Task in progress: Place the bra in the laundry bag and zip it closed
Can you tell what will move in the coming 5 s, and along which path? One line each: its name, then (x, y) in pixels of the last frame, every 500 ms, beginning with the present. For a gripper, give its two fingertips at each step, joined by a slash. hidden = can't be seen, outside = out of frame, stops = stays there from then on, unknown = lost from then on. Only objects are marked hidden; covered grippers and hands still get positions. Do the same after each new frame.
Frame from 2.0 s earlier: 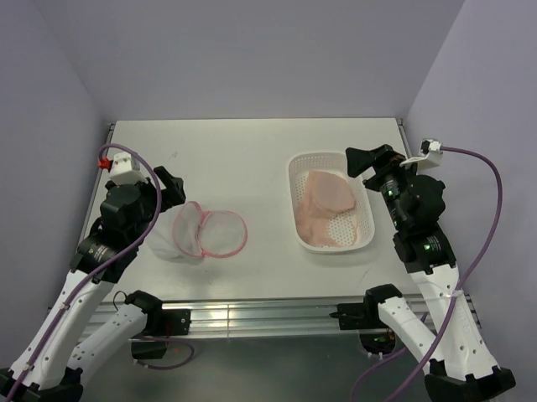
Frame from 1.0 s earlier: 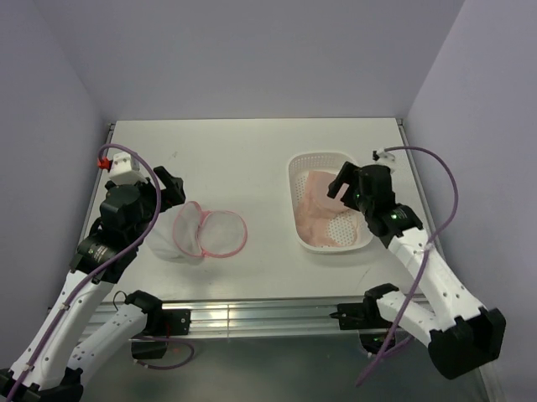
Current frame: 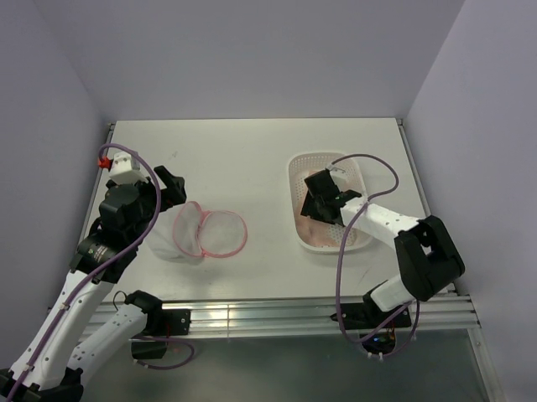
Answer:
pink bra: (324, 208) (324, 207) (329, 204) (343, 196) (352, 195) (346, 177) (284, 123) (244, 169) (260, 193) (273, 200) (266, 199)
white perforated basket: (331, 202) (331, 202) (333, 202) (337, 201) (347, 201) (347, 201) (347, 201) (347, 201) (347, 201) (364, 198) (367, 198)
robot's left gripper: (151, 186)/(181, 178) (153, 186)/(183, 178) (153, 186)/(183, 178) (153, 186)/(183, 178) (153, 186)/(183, 178) (152, 186)/(182, 178) (151, 186)/(181, 178) (151, 186)/(181, 178) (157, 185)/(187, 179) (167, 186)/(196, 180) (168, 186)/(196, 180)
robot's right gripper: (307, 212)/(323, 216) (311, 214)/(318, 217) (336, 204)/(336, 204) (361, 191)/(361, 191) (372, 187)/(372, 187) (354, 138)/(354, 138) (293, 72)/(293, 72) (254, 142)/(254, 142) (296, 212)/(296, 212) (317, 207)/(317, 207) (277, 180)/(277, 180)

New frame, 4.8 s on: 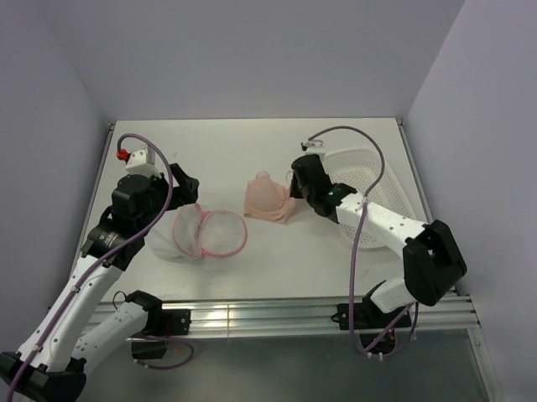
pink bra: (269, 199) (262, 199) (261, 199) (261, 199) (262, 199) (262, 199) (262, 198) (262, 196) (263, 192) stops
robot's left gripper: (168, 186)/(196, 180) (169, 188)/(197, 182) (172, 191)/(199, 184) (208, 193)/(226, 187) (231, 187)/(242, 185) (240, 185)/(249, 183) (245, 196)/(246, 195) (247, 195)/(247, 195) (249, 194)/(249, 194) (252, 195)/(252, 195) (244, 198)/(248, 198)
robot's right gripper: (295, 184)/(295, 184) (255, 187)/(255, 187) (239, 196)/(255, 191) (282, 189)/(300, 192) (271, 204)/(287, 212) (270, 202)/(285, 214) (268, 201)/(282, 213) (263, 195)/(276, 206) (262, 191)/(273, 200) (256, 184)/(265, 191) (260, 187)/(262, 188)

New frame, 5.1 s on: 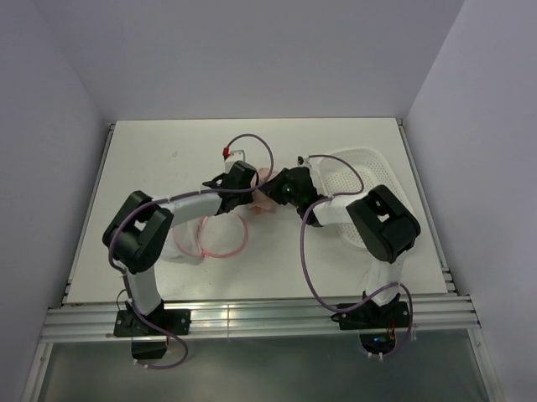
pink bra: (265, 190) (266, 188) (258, 198) (257, 206) (256, 214) (243, 227) (239, 226) (234, 224) (237, 216) (254, 195) (265, 184)
white mesh laundry bag with pink zipper: (197, 233) (197, 233) (197, 233) (197, 233) (196, 234) (204, 233) (214, 228) (224, 223) (237, 214) (253, 196) (263, 193)
robot's left gripper: (240, 196)/(247, 195) (189, 183)/(204, 181) (171, 216)/(188, 218) (169, 220)/(183, 221) (172, 223)/(174, 223) (192, 214)/(192, 214) (209, 209)/(209, 209) (224, 217)/(224, 217) (245, 216)/(245, 216) (248, 220)/(248, 220) (259, 226)/(259, 226)
robot's right gripper: (261, 187)/(262, 188) (263, 183)/(264, 183) (255, 194)/(256, 194) (256, 206)/(257, 207) (256, 210)/(257, 211) (239, 226)/(240, 226) (225, 239)/(226, 239) (219, 228)/(220, 228) (228, 208)/(229, 209) (244, 184)/(245, 184) (263, 174)/(263, 175)

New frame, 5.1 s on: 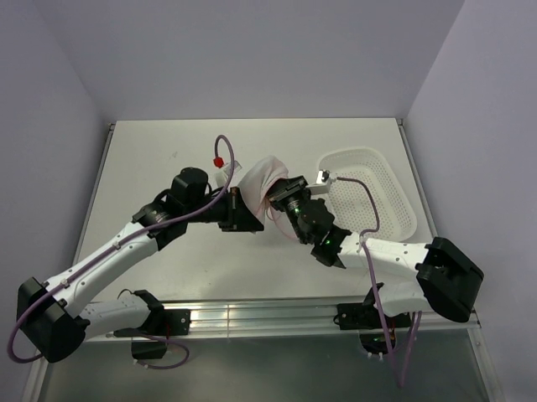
pink bra: (267, 183) (273, 206) (279, 229) (282, 246) (279, 249) (278, 250) (277, 250) (276, 249) (275, 249) stops
white mesh laundry bag with pink zipper: (264, 193) (270, 213) (276, 233) (279, 247) (279, 249) (279, 250) (278, 252) (278, 254) (275, 254) (272, 253) (269, 253)
robot's left gripper: (263, 227)/(263, 227) (261, 204)/(261, 204) (242, 241)/(242, 241) (252, 269)/(252, 269) (258, 267)/(258, 267) (260, 264)/(260, 264) (259, 263)/(259, 263) (258, 263)/(258, 263) (258, 263)/(258, 263) (247, 250)/(248, 249) (244, 243)/(246, 242)
robot's right gripper: (261, 175)/(262, 176) (257, 173)/(258, 173) (286, 229)/(288, 229) (283, 241)/(285, 240) (267, 236)/(278, 233) (263, 226)/(280, 222) (277, 221)/(297, 217) (278, 232)/(291, 228) (270, 234)/(283, 229) (287, 232)/(298, 229) (281, 239)/(288, 236)

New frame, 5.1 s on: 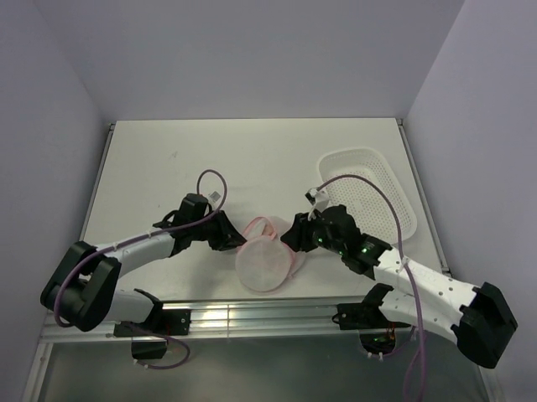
pink bra: (272, 249) (271, 248) (271, 248) (271, 248) (271, 248) (273, 246) (270, 243) (263, 232) (267, 228) (272, 227) (274, 223)
white mesh laundry bag with pink zipper: (269, 253) (269, 251) (268, 251) (268, 252) (268, 250) (271, 245) (267, 238) (261, 228) (265, 224) (271, 224) (273, 220)
robot's left gripper: (245, 244)/(247, 242) (247, 238)/(249, 237) (247, 238)/(249, 236) (247, 238)/(249, 237) (247, 238)/(249, 236) (240, 224)/(245, 222) (217, 225)/(225, 222) (248, 240)/(255, 242) (261, 249)/(268, 251) (265, 239)/(275, 243) (265, 236)/(275, 239)
robot's right gripper: (281, 237)/(289, 235) (287, 247)/(295, 244) (282, 256)/(293, 252) (281, 258)/(292, 255) (283, 257)/(284, 256) (280, 246)/(280, 246) (273, 227)/(273, 227) (265, 215)/(265, 215) (267, 211)/(267, 211) (272, 213)/(272, 213) (272, 210)/(272, 210)

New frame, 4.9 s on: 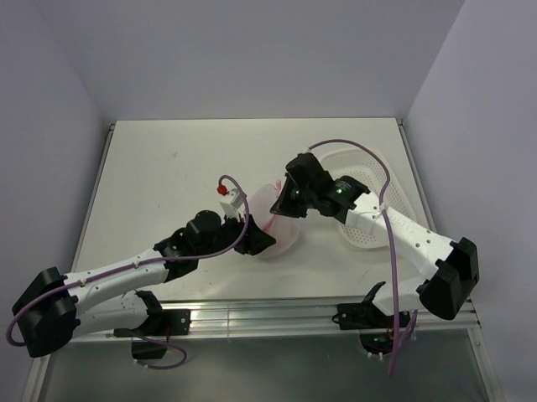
pink bra: (274, 224) (275, 221) (275, 219) (275, 218) (274, 219) (274, 219) (272, 220) (262, 216) (245, 209) (237, 237) (238, 246)
white mesh laundry bag with pink zipper: (273, 220) (273, 219) (273, 215) (274, 214) (273, 215) (272, 216) (270, 217) (258, 213) (240, 203) (235, 231) (237, 240)
robot's left gripper: (265, 236)/(275, 239) (269, 235)/(278, 239) (268, 232)/(277, 235) (270, 231)/(278, 234) (270, 231)/(276, 233) (270, 231)/(274, 232) (270, 231)/(270, 231) (256, 236)/(256, 236) (235, 232)/(235, 232) (246, 234)/(246, 234) (253, 233)/(253, 233)
robot's right gripper: (273, 210)/(273, 210) (272, 211)/(272, 211) (271, 208)/(271, 208) (271, 208)/(271, 208) (270, 210)/(270, 210) (270, 210)/(270, 210) (271, 211)/(271, 211) (277, 206)/(277, 206) (258, 185)/(258, 185) (251, 173)/(267, 176) (263, 206)/(277, 212)

